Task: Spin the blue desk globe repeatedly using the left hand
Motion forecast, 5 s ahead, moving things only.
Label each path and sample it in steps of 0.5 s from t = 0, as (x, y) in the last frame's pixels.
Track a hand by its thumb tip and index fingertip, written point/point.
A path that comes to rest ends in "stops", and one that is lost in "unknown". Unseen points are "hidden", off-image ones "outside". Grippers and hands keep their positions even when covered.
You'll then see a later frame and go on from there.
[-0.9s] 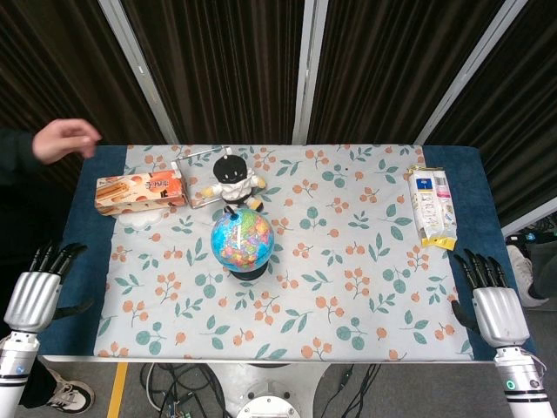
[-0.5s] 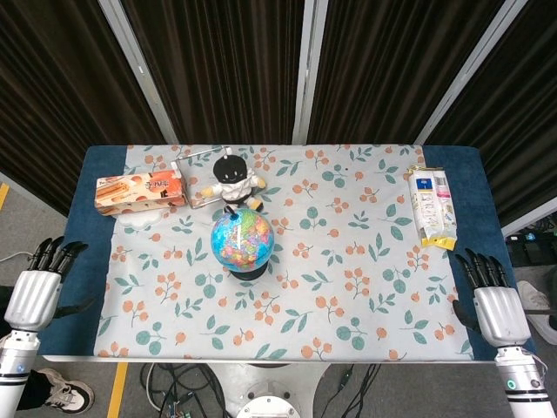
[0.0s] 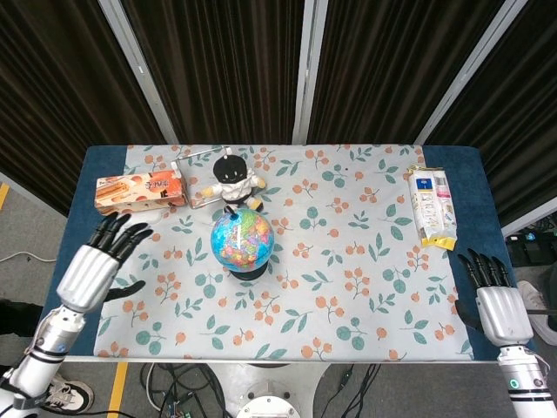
left robot hand: (144, 283)/(153, 231) (214, 288)/(241, 245) (229, 287)/(259, 246) (221, 288)/(249, 245) (202, 290)/(226, 245) (178, 285)/(193, 236) (217, 287)/(243, 242) (220, 288)/(248, 244) (201, 287)/(223, 241) (193, 281)/(213, 234) (219, 282)/(245, 239)

